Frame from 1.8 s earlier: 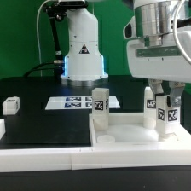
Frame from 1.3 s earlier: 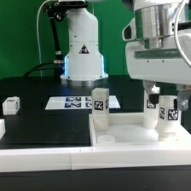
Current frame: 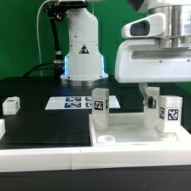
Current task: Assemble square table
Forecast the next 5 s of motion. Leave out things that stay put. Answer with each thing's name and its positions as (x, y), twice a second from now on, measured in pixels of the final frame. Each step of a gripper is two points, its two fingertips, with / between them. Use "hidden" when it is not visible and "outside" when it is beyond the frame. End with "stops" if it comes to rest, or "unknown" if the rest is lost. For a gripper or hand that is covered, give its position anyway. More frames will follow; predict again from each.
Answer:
gripper: (154, 107)/(189, 106) (161, 107)/(180, 106) (162, 107)/(178, 107) (162, 107)/(178, 107) (164, 107)/(177, 108) (165, 106)/(178, 109) (156, 107)/(187, 110) (154, 110)/outside (152, 113)/(187, 112) (161, 113)/(177, 112) (161, 113)/(177, 112)

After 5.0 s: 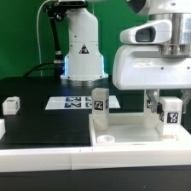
gripper: (161, 113)/(177, 112) (163, 113)/(179, 114) (166, 112)/(180, 115) (164, 112)/(183, 116) (155, 112)/outside (153, 113)/(189, 112) (154, 112)/(186, 109) (162, 112)/(177, 110) (161, 112)/(177, 111) (162, 111)/(178, 113) (163, 111)/(175, 114)

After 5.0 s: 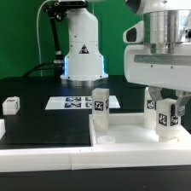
gripper: (163, 111)/(175, 114) (163, 111)/(175, 115) (154, 110)/(187, 115) (152, 112)/(189, 113) (157, 112)/(186, 111) (162, 112)/(179, 111) (161, 112)/(179, 112) (161, 112)/(176, 114) (163, 111)/(174, 114) (163, 110)/(175, 115) (158, 110)/(187, 116)

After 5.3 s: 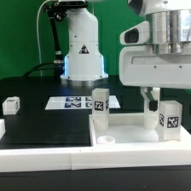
gripper: (156, 111)/outside (152, 113)/(189, 112) (156, 113)/(185, 112) (162, 113)/(179, 113) (161, 112)/(177, 114) (162, 112)/(174, 114) (165, 111)/(173, 115) (161, 111)/(189, 116) (158, 112)/outside (155, 113)/outside (155, 114)/(185, 112)

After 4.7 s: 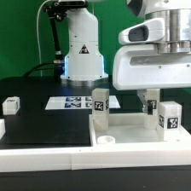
gripper: (153, 114)/(189, 112) (160, 114)/(179, 113) (161, 114)/(178, 113) (160, 113)/(176, 114) (163, 112)/(173, 115) (162, 111)/(174, 116) (157, 111)/(185, 116) (155, 113)/outside (153, 114)/(189, 113) (155, 115)/(183, 113) (161, 115)/(177, 114)

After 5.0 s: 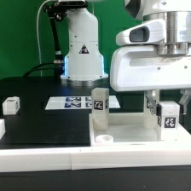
white table leg with tags: (168, 121) (163, 121) (150, 121) stops
white square tabletop: (133, 132) (130, 131) (121, 130) stops
gripper: (161, 115)/(177, 114) (154, 114)/(171, 115) (143, 113)/(160, 116) (134, 108)/(168, 111) (116, 86)/(153, 86) (111, 85)/(149, 86) (108, 84)/(145, 84) (82, 80)/(120, 80) (74, 81)/(112, 81) (29, 90)/(65, 91) (9, 90)/(45, 92)

